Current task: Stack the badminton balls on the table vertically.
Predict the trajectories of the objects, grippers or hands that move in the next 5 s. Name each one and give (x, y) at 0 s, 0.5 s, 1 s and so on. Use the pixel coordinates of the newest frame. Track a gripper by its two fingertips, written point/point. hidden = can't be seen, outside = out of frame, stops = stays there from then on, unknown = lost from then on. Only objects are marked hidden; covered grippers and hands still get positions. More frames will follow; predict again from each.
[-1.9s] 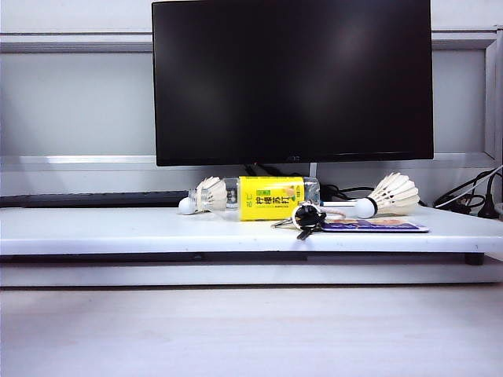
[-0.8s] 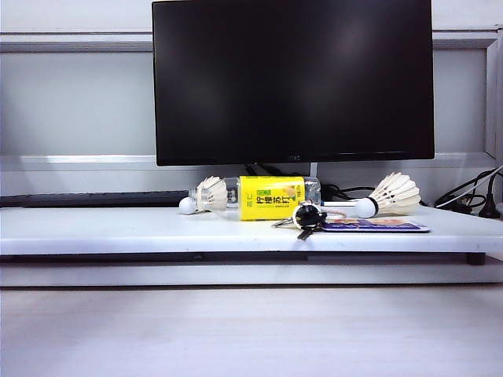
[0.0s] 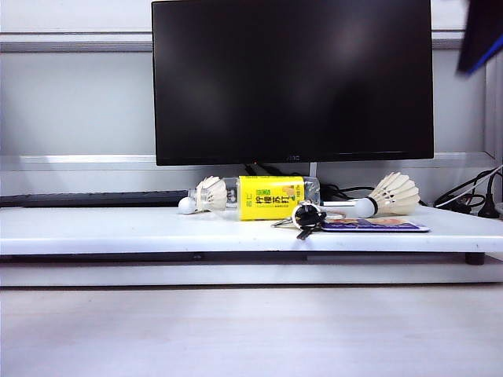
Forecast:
white feather shuttlecock: (388, 196) (388, 196) (388, 196) (388, 196) (388, 196) (388, 196) (388, 196) (388, 196) (393, 198) (392, 200) (376, 200)
robot's left gripper: outside outside outside (36, 25)/outside (62, 39)/(70, 7) (59, 45)/(67, 14) (58, 47)/(66, 18) (55, 51)/(63, 21) stops
robot's right gripper: (458, 74)/(459, 75) (407, 121)/(408, 121) (378, 117)/(374, 113) (377, 172)/(365, 163) (373, 187)/(360, 176) (378, 208)/(356, 190) (372, 207)/(353, 189) (375, 218)/(356, 201) (381, 219)/(365, 205) (376, 221)/(364, 209) (364, 220)/(357, 210)

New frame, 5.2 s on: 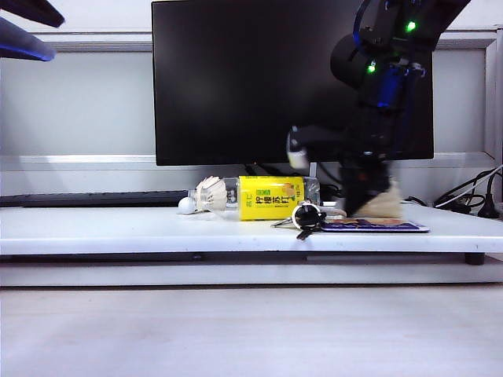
white feather shuttlecock: (371, 200) (351, 161) (363, 116) (368, 137) (372, 159) (374, 178) (373, 186) (372, 191) (375, 190) stops
robot's left gripper: (54, 54)/(62, 25) (54, 54)/(62, 24) (54, 54)/(62, 24) (51, 58)/(60, 28) (51, 58)/(59, 28) (50, 60)/(58, 30) (49, 62)/(57, 31) (49, 62)/(58, 33) (21, 68)/(43, 52) (103, 101)/(128, 85) (147, 126)/(167, 117)
robot's right gripper: (348, 218)/(345, 208) (329, 158)/(337, 152) (335, 88)/(345, 92) (362, 100)/(375, 104) (361, 143)/(374, 146) (360, 161)/(373, 164) (359, 166)/(373, 169) (348, 159)/(375, 165) (325, 86)/(349, 94) (319, 70)/(342, 86) (339, 29)/(361, 53)

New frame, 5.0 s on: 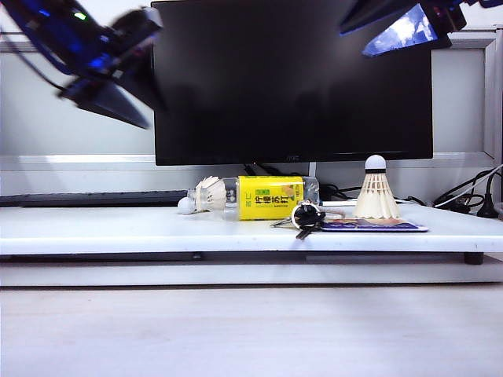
white feather shuttlecock: (204, 196) (204, 196) (204, 196) (204, 196) (202, 196) (193, 195) stops
robot's left gripper: (147, 127)/(167, 117) (163, 177)/(182, 171) (173, 184)/(196, 181) (174, 197)/(196, 201) (184, 199)/(206, 202) (183, 208)/(206, 211) (178, 209)/(199, 210) (174, 212)/(191, 212) (166, 206)/(200, 200) (172, 204)/(205, 198) (177, 206)/(211, 202)
robot's right gripper: (339, 29)/(361, 53) (335, 13)/(353, 46) (335, 13)/(352, 47) (335, 13)/(353, 48) (335, 14)/(353, 48) (336, 16)/(352, 47) (336, 16)/(352, 47) (335, 12)/(350, 44) stops

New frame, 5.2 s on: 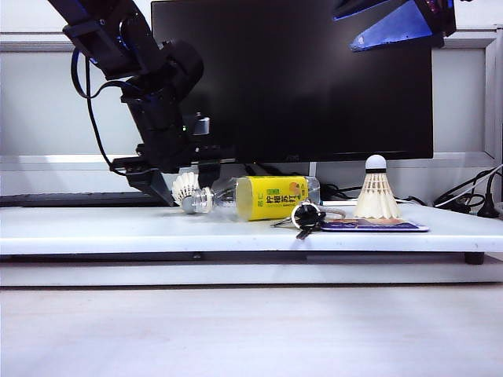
white feather shuttlecock: (190, 193) (185, 194) (178, 195) (170, 195) (167, 194) stops
robot's left gripper: (174, 204)/(207, 201) (172, 212)/(203, 210) (172, 212)/(195, 213) (165, 213)/(182, 213) (169, 214)/(176, 214) (162, 159)/(168, 159) (152, 160)/(186, 147) (150, 189)/(184, 179) (158, 186)/(193, 180) (150, 204)/(185, 200) (154, 204)/(188, 199)

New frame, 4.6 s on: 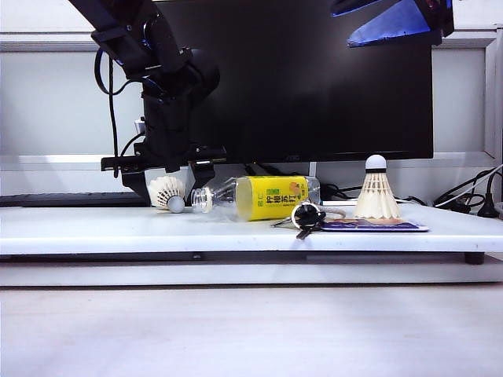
white feather shuttlecock: (166, 194) (166, 194) (166, 194) (168, 194) (169, 194) (167, 193) (146, 151) (114, 160) (93, 181) (97, 188) (104, 192)
robot's left gripper: (150, 204)/(185, 199) (155, 205)/(189, 200) (158, 210)/(190, 205) (166, 211)/(187, 207) (166, 212)/(182, 210) (162, 211)/(176, 210) (134, 143)/(146, 149) (77, 160)/(85, 167) (68, 172)/(73, 179) (75, 174)/(80, 183) (78, 184)/(82, 194)
robot's right gripper: (334, 8)/(347, 40) (334, 8)/(347, 40) (334, 8)/(347, 39) (334, 8)/(347, 39) (334, 8)/(347, 39) (334, 8)/(347, 39) (332, 1)/(345, 35) outside/(343, 33) stops

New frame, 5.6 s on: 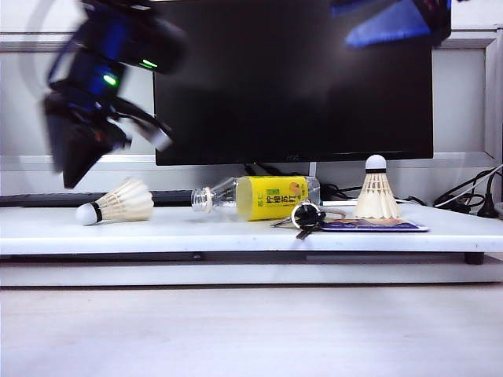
robot's left gripper: (57, 174)/(69, 189) (71, 46)/(98, 39) outside outside outside outside outside outside stops
robot's right gripper: (332, 7)/(343, 42) (266, 55)/(277, 85) (200, 89)/(207, 99) (164, 114)/(169, 118) (124, 146)/(127, 142) (96, 167)/(99, 154) (92, 207)/(92, 191) (84, 219)/(84, 201) (81, 223)/(81, 208) (79, 223)/(79, 213) (84, 219)/(85, 210)

